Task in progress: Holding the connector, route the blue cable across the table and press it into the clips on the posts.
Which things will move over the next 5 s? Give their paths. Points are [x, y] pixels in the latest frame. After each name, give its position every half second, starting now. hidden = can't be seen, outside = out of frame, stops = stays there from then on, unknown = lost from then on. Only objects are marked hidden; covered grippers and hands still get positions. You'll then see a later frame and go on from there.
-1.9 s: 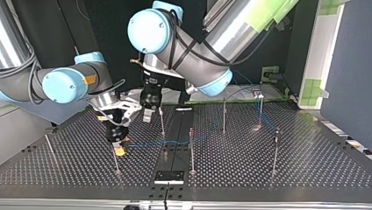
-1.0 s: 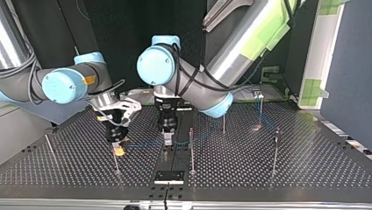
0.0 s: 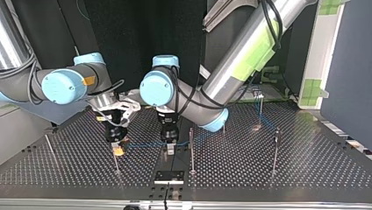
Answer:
robot's left gripper: [170, 148] [171, 144] [171, 141] [175, 131] [173, 119] [176, 108] [178, 93] [172, 100] [172, 105] [175, 112] [178, 122]
robot's right gripper: [122, 147] [124, 146] [125, 146] [132, 136] [134, 119] [135, 112] [136, 104] [139, 100] [136, 102] [131, 105] [126, 108]

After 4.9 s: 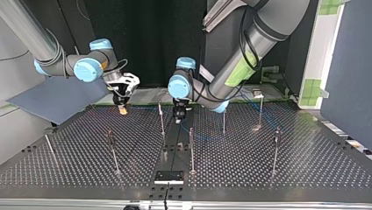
blue cable with connector: [212, 124] [211, 124] [209, 123] [208, 123] [207, 123] [207, 123] [207, 123] [207, 123] [207, 123] [205, 123] [200, 124]
robot's left gripper: [178, 122] [179, 118] [172, 109] [160, 101] [148, 94] [143, 100] [143, 111] [144, 109] [142, 108] [144, 109] [139, 117]
robot's right gripper: [126, 108] [125, 108] [124, 108] [120, 109] [118, 109] [117, 110] [118, 110] [118, 110] [118, 111] [116, 113] [104, 123]

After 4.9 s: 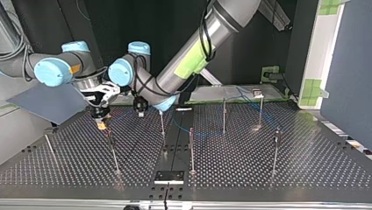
blue cable with connector: [201, 124] [196, 124] [192, 124] [189, 125] stops
robot's left gripper: [142, 115] [132, 121] [124, 121] [122, 128] [125, 137] [130, 145] [129, 143] [128, 138] [129, 129] [119, 127] [132, 134]
robot's right gripper: [107, 122] [95, 125] [85, 128] [79, 132] [80, 134] [75, 140] stops

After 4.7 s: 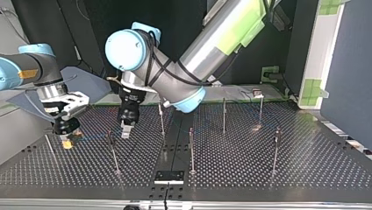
robot's left gripper: [125, 131] [131, 131] [136, 116] [147, 101] [156, 91] [165, 81] [181, 78] [197, 74] [205, 62] [209, 55] [209, 55]

